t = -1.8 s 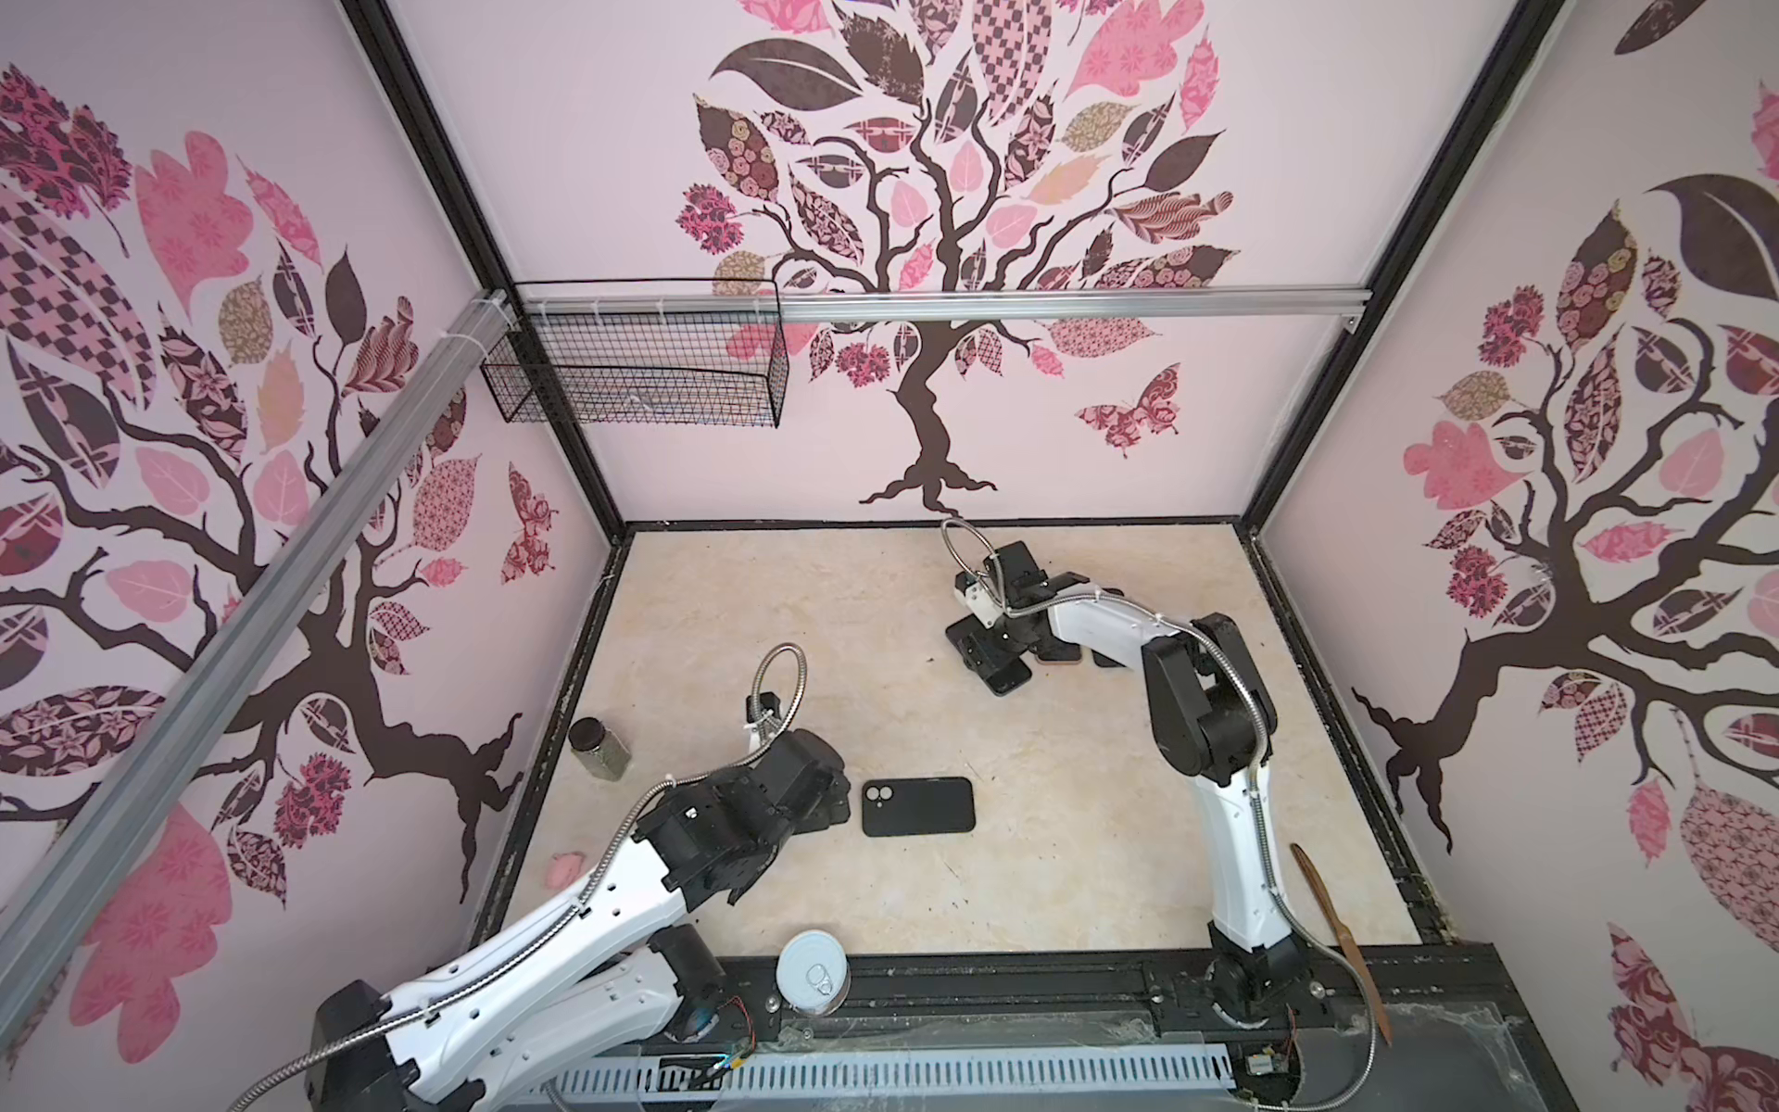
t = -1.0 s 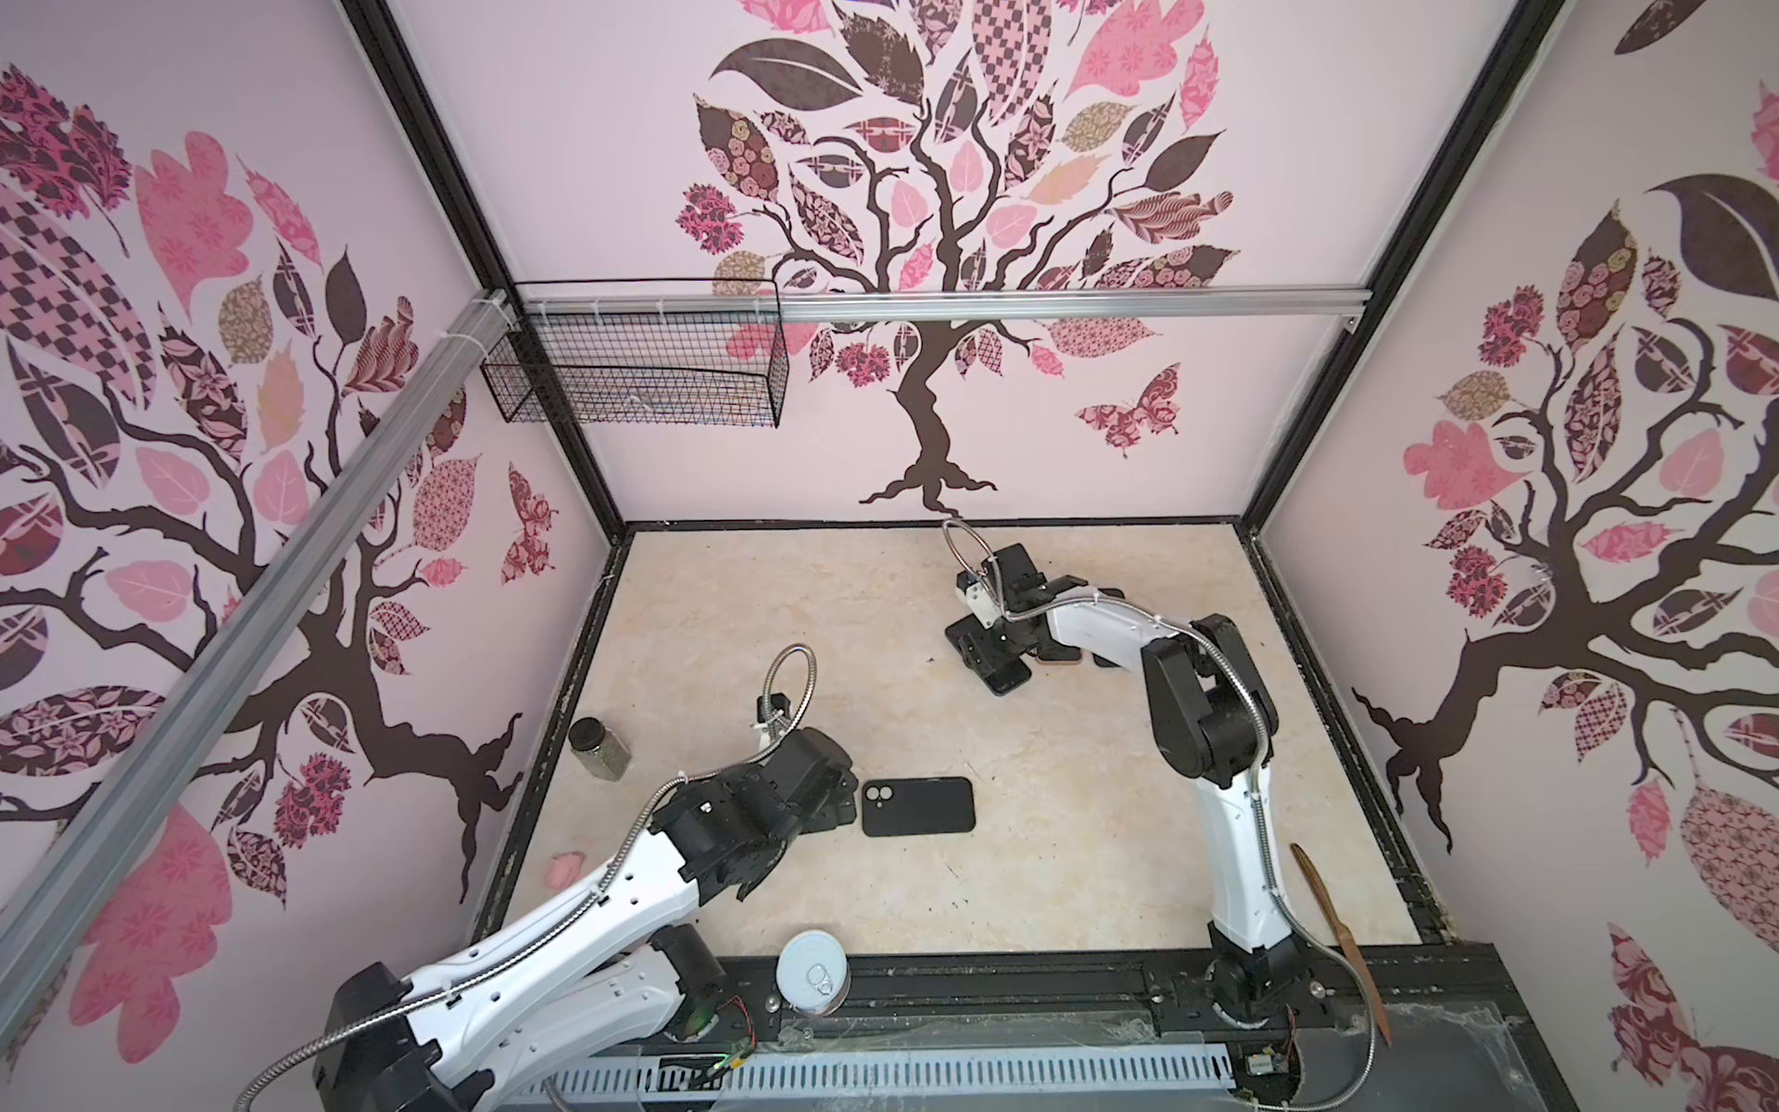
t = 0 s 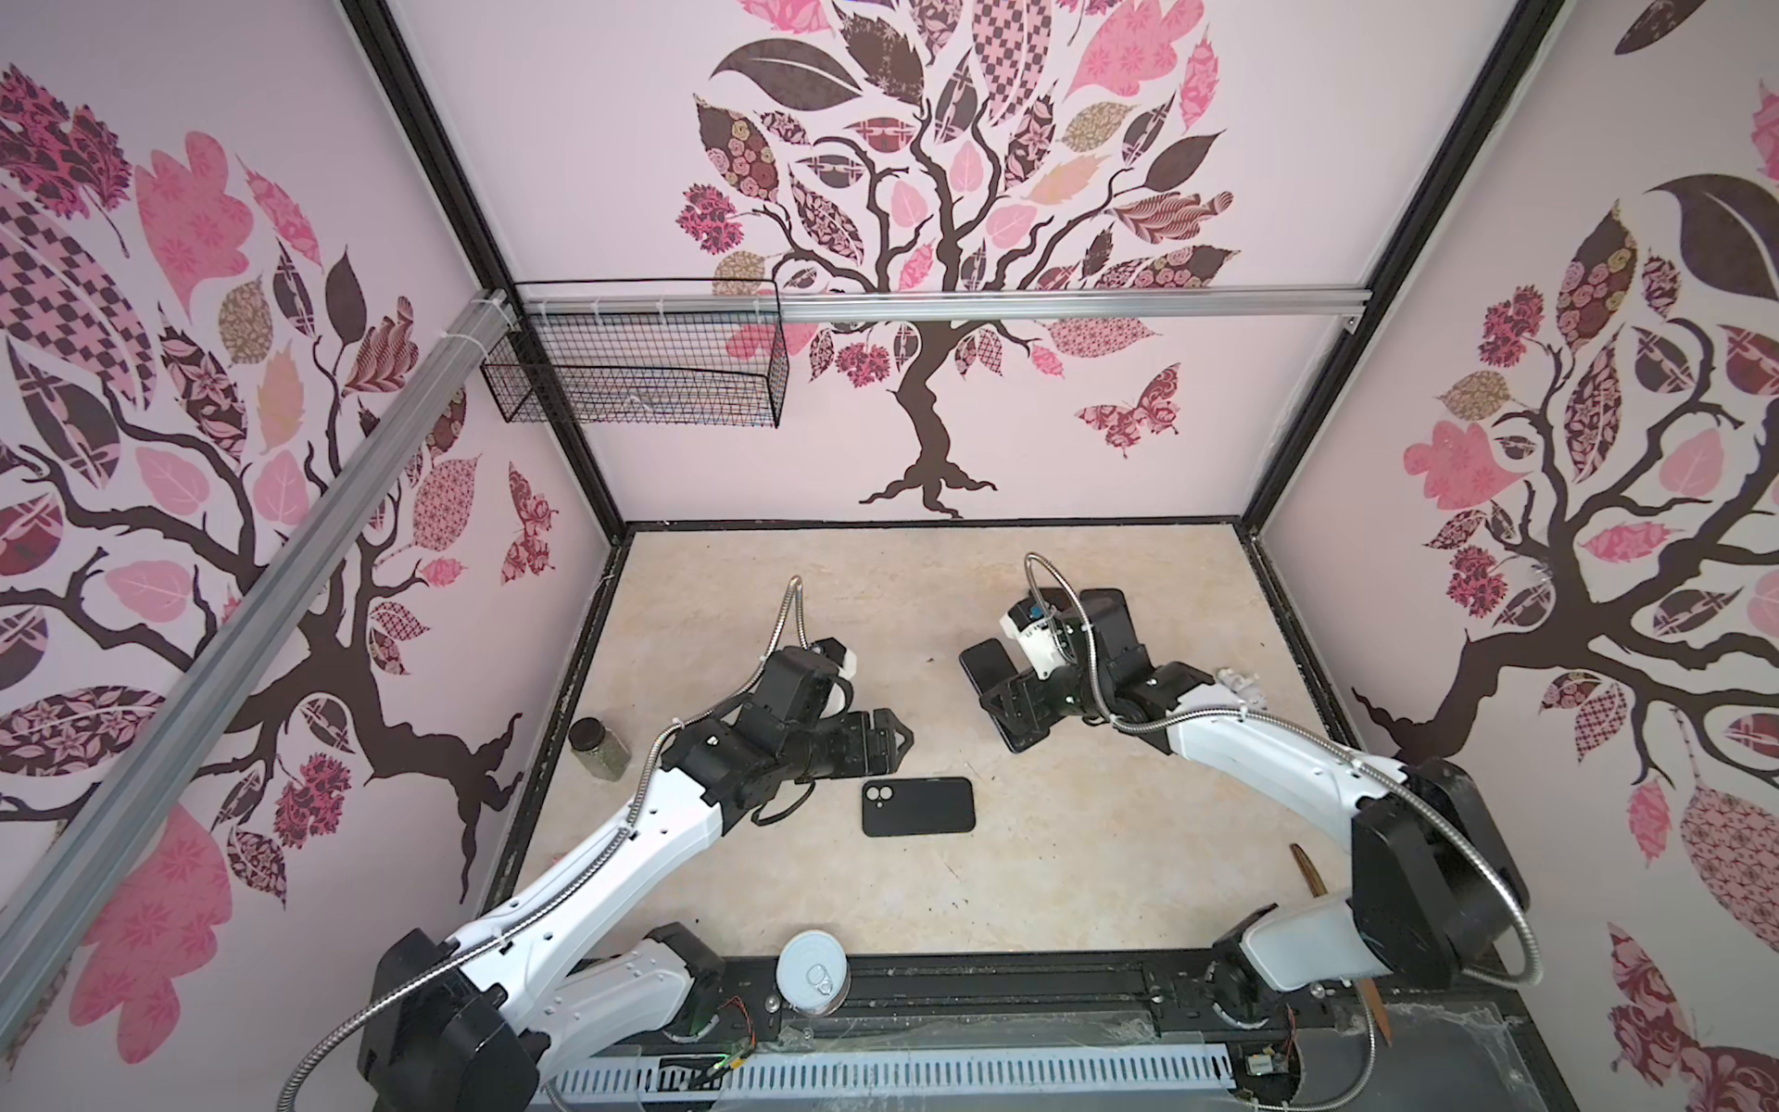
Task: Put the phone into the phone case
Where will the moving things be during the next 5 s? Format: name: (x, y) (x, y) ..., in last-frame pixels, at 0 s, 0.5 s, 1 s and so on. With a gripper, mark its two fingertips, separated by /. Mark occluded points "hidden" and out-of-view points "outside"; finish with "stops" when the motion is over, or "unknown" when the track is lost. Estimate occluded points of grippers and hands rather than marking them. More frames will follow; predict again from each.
black smartphone: (1004, 695) (989, 714) (974, 732) (959, 751) (919, 725) (906, 705) (911, 688) (911, 681) (908, 681) (909, 679) (927, 685)
left gripper: (903, 764)/(909, 731) (915, 755)/(919, 727) (926, 746)/(929, 724) (937, 737)/(939, 720) (893, 719)/(896, 704) (873, 705)/(875, 692) (868, 695)/(869, 681) (869, 687)/(869, 673) (864, 686)/(864, 673) (865, 690)/(864, 678) (858, 728)/(860, 705)
right gripper: (984, 706)/(1028, 684) (972, 729)/(1016, 705) (960, 752)/(1003, 727) (948, 776)/(990, 748) (986, 792)/(970, 750) (988, 775)/(962, 738) (967, 736)/(962, 717) (959, 722)/(959, 708) (958, 718)/(958, 704) (957, 712)/(957, 698) (977, 714)/(978, 700)

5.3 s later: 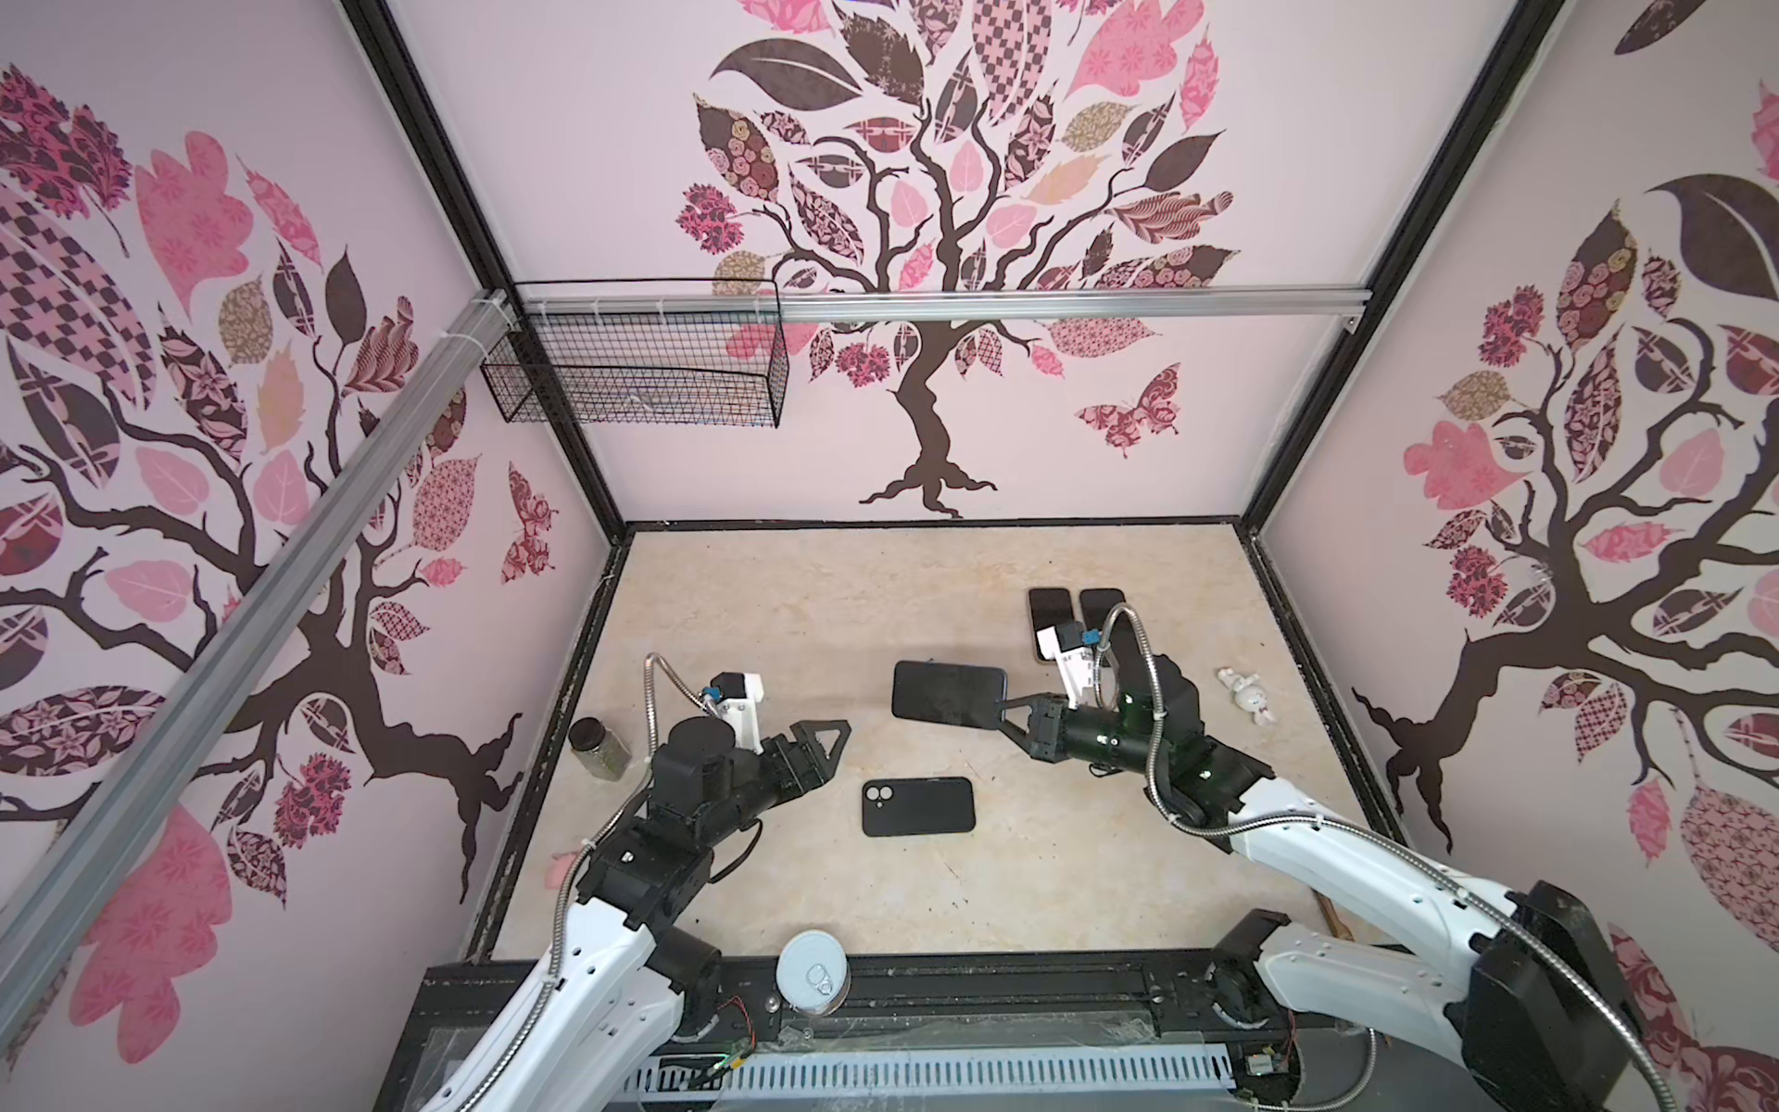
black smartphone: (948, 695) (945, 798) (931, 801) stops
left gripper: (831, 770)/(848, 726) (840, 798)/(848, 770) (856, 815)/(859, 792) (856, 815)/(862, 795) stops
right gripper: (998, 723)/(1001, 706) (990, 801)/(992, 787) (981, 801)/(984, 784) (976, 798)/(978, 784) (976, 804)/(977, 788) stops

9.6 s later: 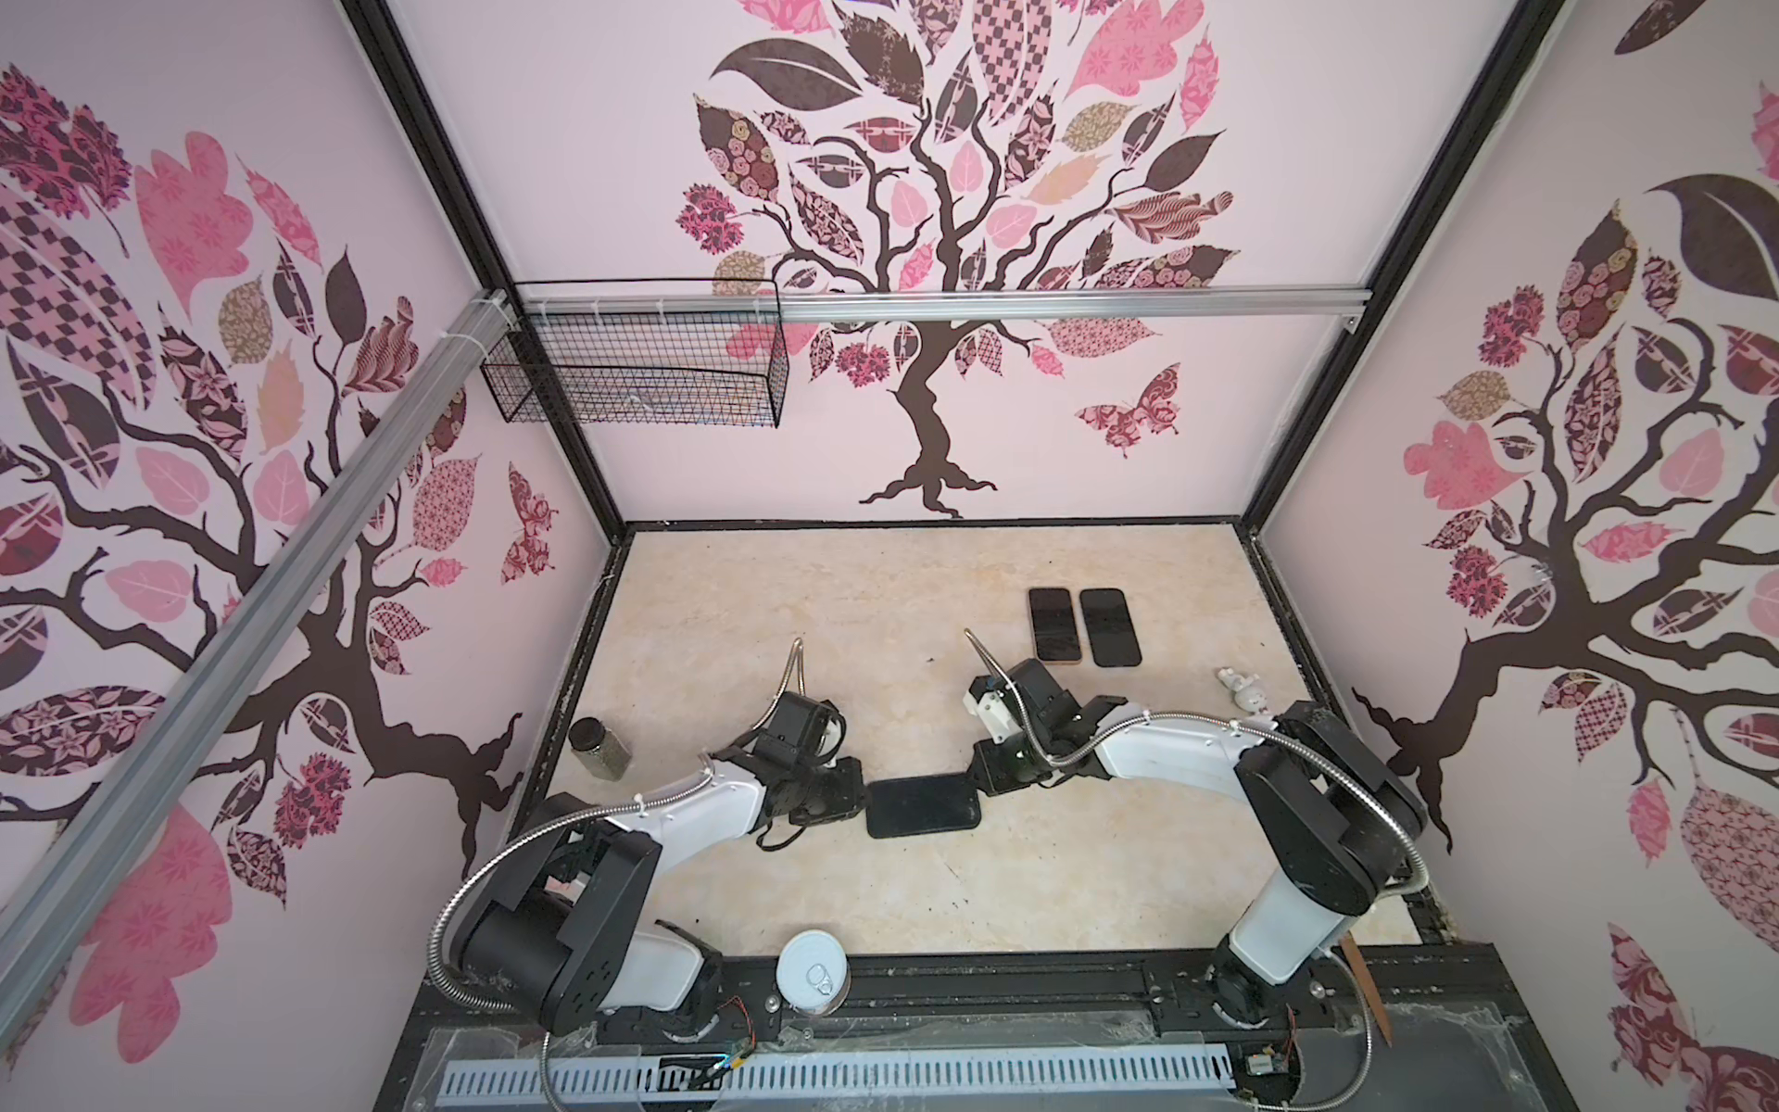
right gripper: (976, 790)/(970, 778) (974, 786)/(969, 775) (973, 784)/(967, 772) (973, 784)/(965, 770) (966, 786)/(957, 772) (930, 793)/(922, 780) (971, 783)/(963, 772) (988, 796)/(980, 785) stops

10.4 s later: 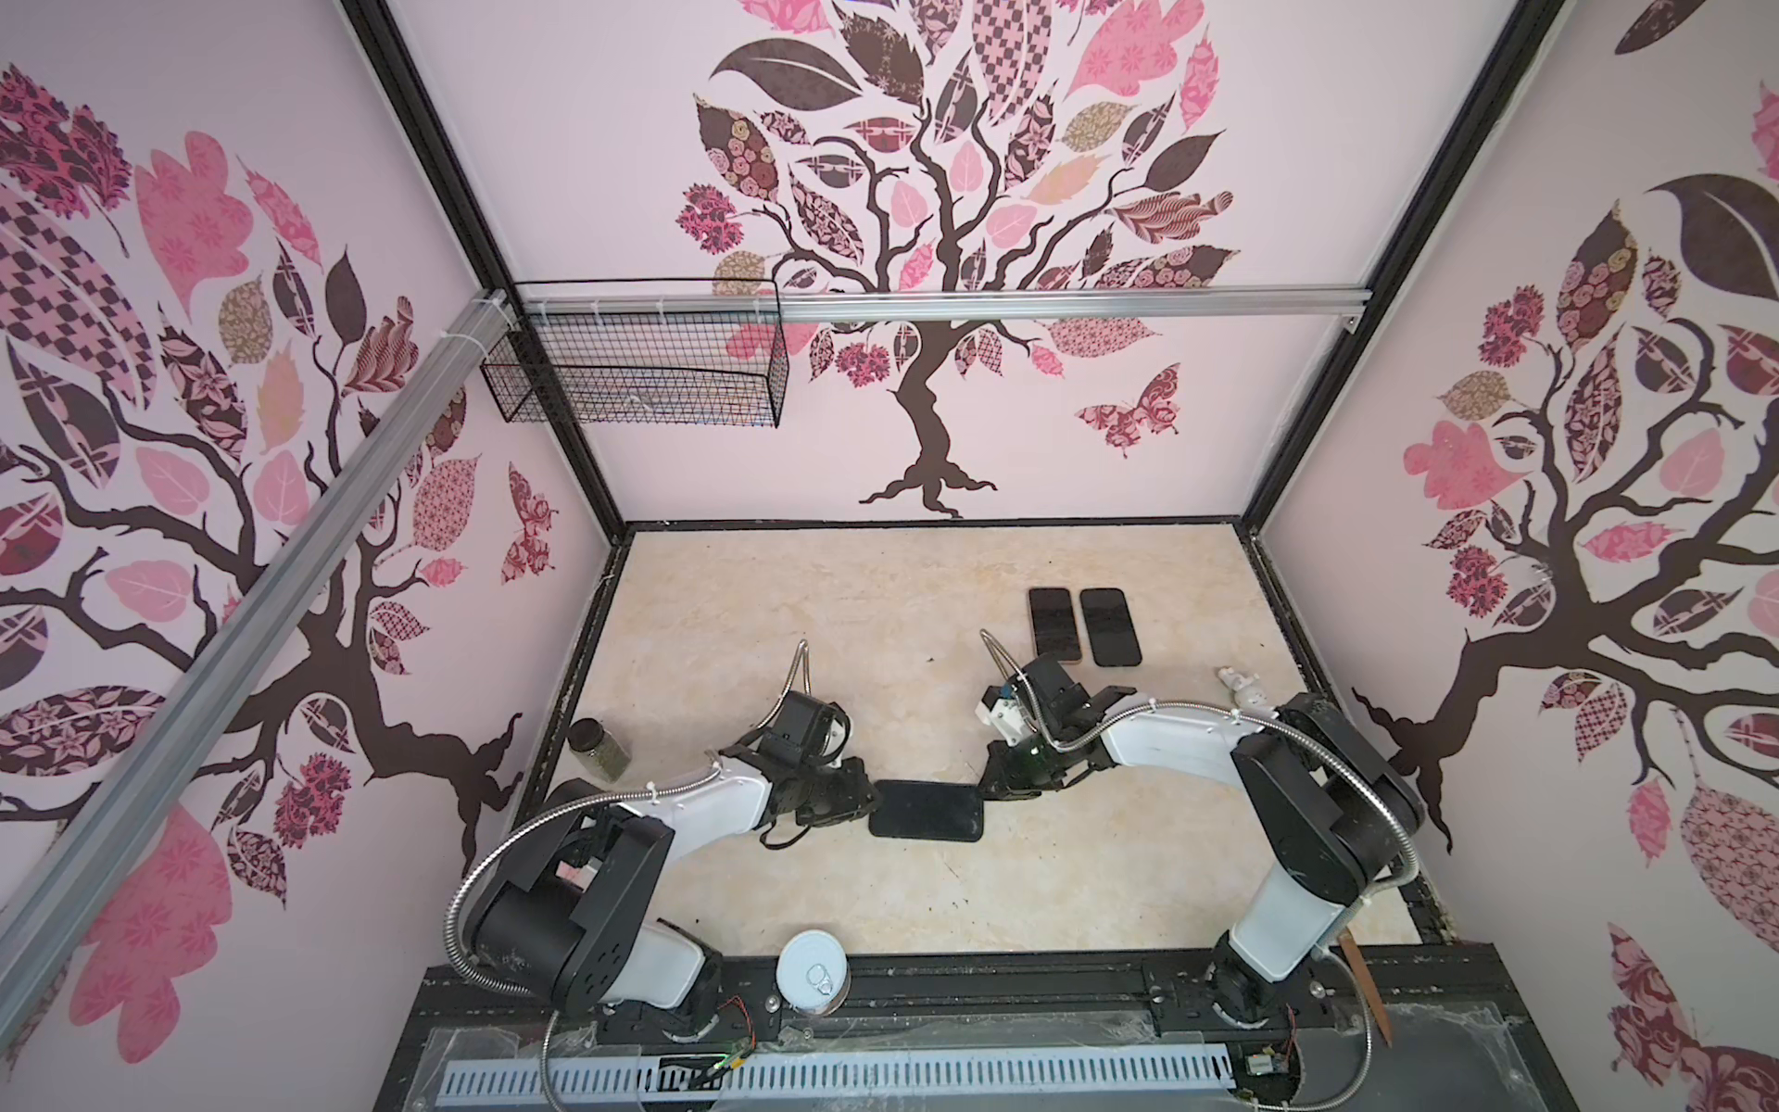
black smartphone: (926, 809) (926, 809) (928, 810) (931, 812) (931, 814) (931, 815) (931, 815) (933, 813) (952, 795) (1025, 688) (1110, 634)
black phone case: (926, 809) (926, 809) (928, 810) (931, 812) (931, 814) (931, 815) (931, 815) (933, 813) (952, 795) (1025, 688) (1110, 634)
left gripper: (873, 803)/(876, 792) (870, 801)/(873, 790) (873, 802)/(875, 791) (875, 803)/(878, 792) (873, 806)/(876, 792) (837, 796)/(840, 772) (799, 804)/(787, 767) (787, 806)/(775, 767) (788, 806)/(777, 767) (796, 806)/(787, 765) (802, 802)/(795, 761)
right gripper: (987, 795)/(981, 787) (981, 795)/(976, 787) (957, 795)/(950, 786) (931, 795)/(923, 784) (955, 804)/(939, 786) (958, 835)/(930, 795) (951, 856)/(926, 809) (934, 851)/(935, 791) (942, 823)/(962, 772) (1002, 700)/(1047, 680) (1085, 642)/(1135, 634)

